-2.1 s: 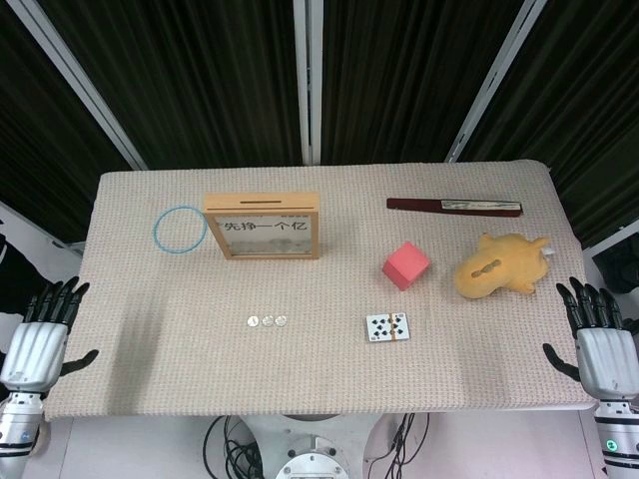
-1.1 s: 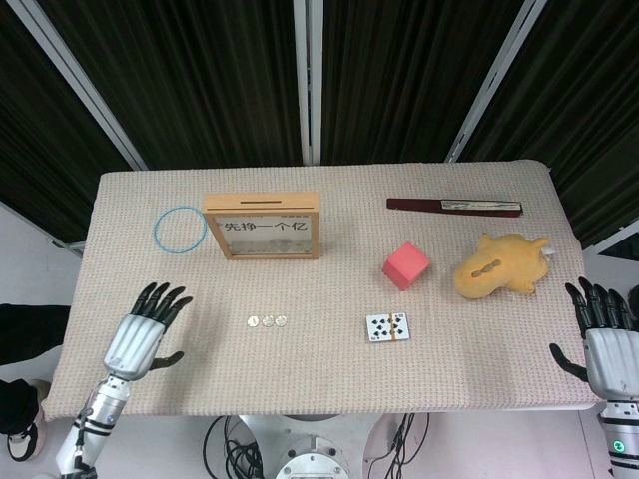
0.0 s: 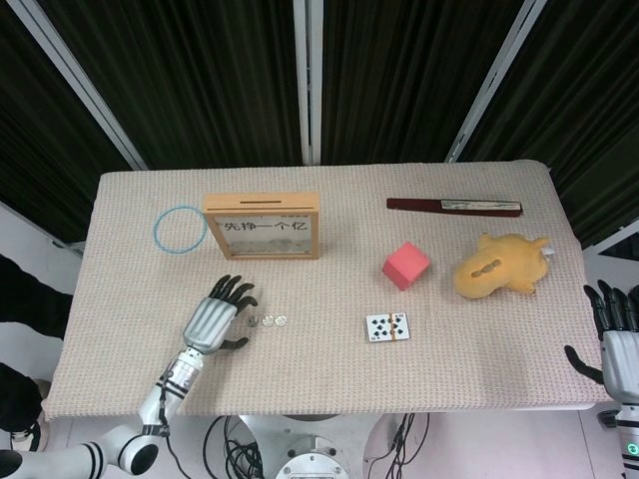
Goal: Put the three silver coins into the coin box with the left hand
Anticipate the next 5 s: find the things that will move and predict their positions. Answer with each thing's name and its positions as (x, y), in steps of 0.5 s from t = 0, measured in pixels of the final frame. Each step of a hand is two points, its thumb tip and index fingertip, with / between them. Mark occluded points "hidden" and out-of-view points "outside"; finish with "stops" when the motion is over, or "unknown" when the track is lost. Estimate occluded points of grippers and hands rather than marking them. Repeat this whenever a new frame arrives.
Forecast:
silver coin: (253, 321) (253, 321) (253, 321) (252, 322) (251, 322) (251, 322) (251, 321) (249, 319) (237, 303) (230, 253) (249, 205)
left robot hand: (248, 339)/(257, 304) (253, 336)/(255, 314) (253, 332)/(255, 316) (251, 328)/(255, 319) (251, 326)/(254, 320) (251, 326)/(254, 316) (251, 324)/(253, 316) (249, 321)/(250, 316) (236, 305)/(235, 300) (228, 256)/(228, 250) (248, 207)/(247, 202)

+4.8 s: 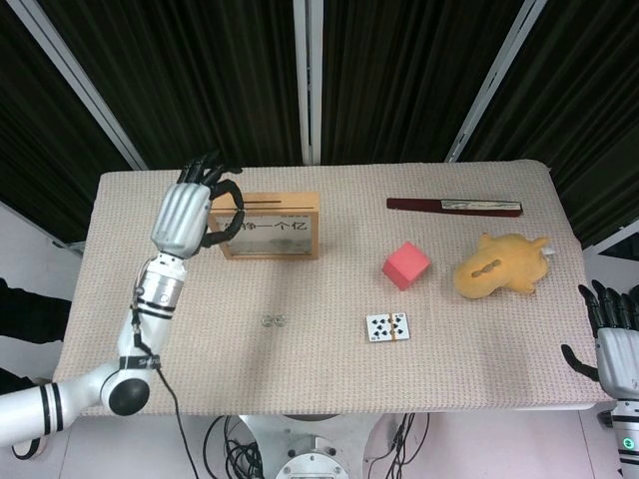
silver coin: (243, 211) (258, 196) (260, 198) (262, 199) hidden hidden hidden hidden hidden hidden hidden
left robot hand: (242, 213)/(242, 208) (257, 199)/(256, 194) (259, 200)/(258, 195) (260, 201)/(261, 196) (264, 207)/(270, 172) (246, 291)/(256, 263) (256, 336)/(265, 317) (268, 335)/(275, 314) (268, 336)/(274, 315) (265, 333)/(270, 317) (263, 331)/(269, 319)

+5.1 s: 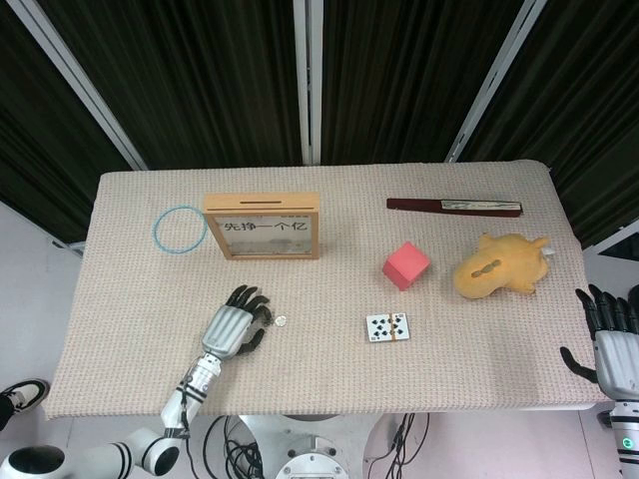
silver coin: (268, 321) (268, 321) (266, 322) (265, 323) (265, 323) (265, 323) (266, 320) (269, 316) (261, 262) (269, 195) (272, 193)
left robot hand: (263, 330)/(269, 319) (263, 329)/(269, 319) (265, 328)/(268, 320) (265, 328)/(268, 317) (266, 328)/(272, 307) (267, 322)/(269, 315) (265, 321)/(266, 316) (267, 318)/(267, 313) (258, 265)/(258, 260) (268, 197)/(267, 192) (271, 195)/(270, 190)

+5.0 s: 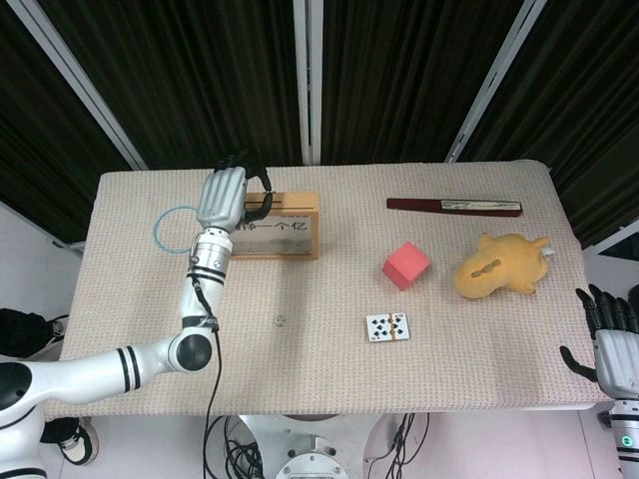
left robot hand: (271, 195)/(270, 190) (266, 198)/(265, 193) (264, 202)/(263, 197) (265, 202)/(266, 186) (294, 267)/(308, 226) (276, 330)/(307, 286) (272, 344)/(298, 304) (278, 337)/(293, 309) (278, 333)/(286, 313) (276, 331)/(282, 316) (276, 329)/(281, 318)

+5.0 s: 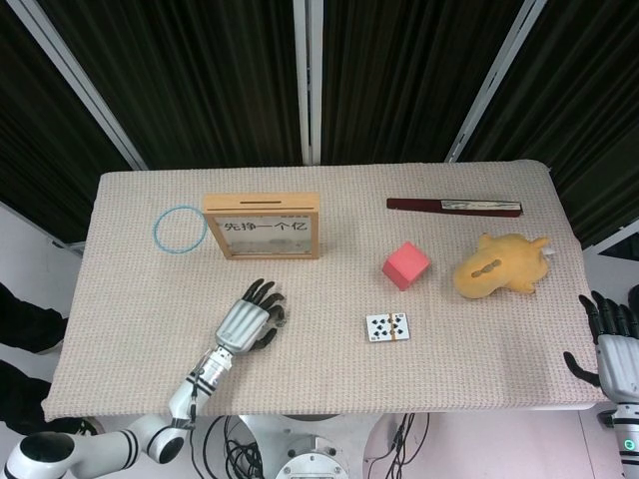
silver coin: (281, 321) (280, 322) (278, 324) (278, 324) (278, 324) (279, 323) (281, 319) (278, 281) (265, 210) (257, 203) (256, 199)
left robot hand: (276, 329)/(281, 318) (276, 329)/(281, 320) (276, 328)/(281, 318) (277, 328)/(282, 315) (278, 329)/(281, 317) (278, 324)/(280, 319) (280, 321)/(282, 316) (275, 284)/(277, 278) (263, 213)/(263, 207) (255, 205)/(255, 200) (254, 201)/(253, 196)

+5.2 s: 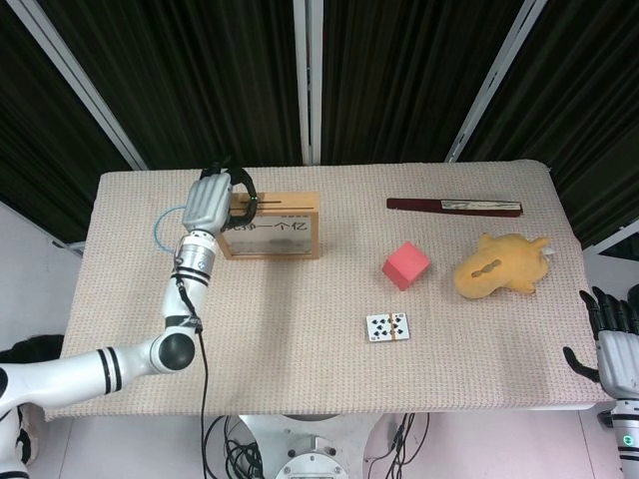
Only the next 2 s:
left robot hand: (255, 201)/(254, 196) (253, 202)/(253, 192) (254, 210)/(258, 177) (226, 250)/(231, 207) (102, 340)/(106, 286)
right robot hand: (565, 348)/(581, 290) (569, 348)/(585, 292) (568, 348)/(584, 292) (557, 349)/(570, 292) (527, 352)/(527, 294)

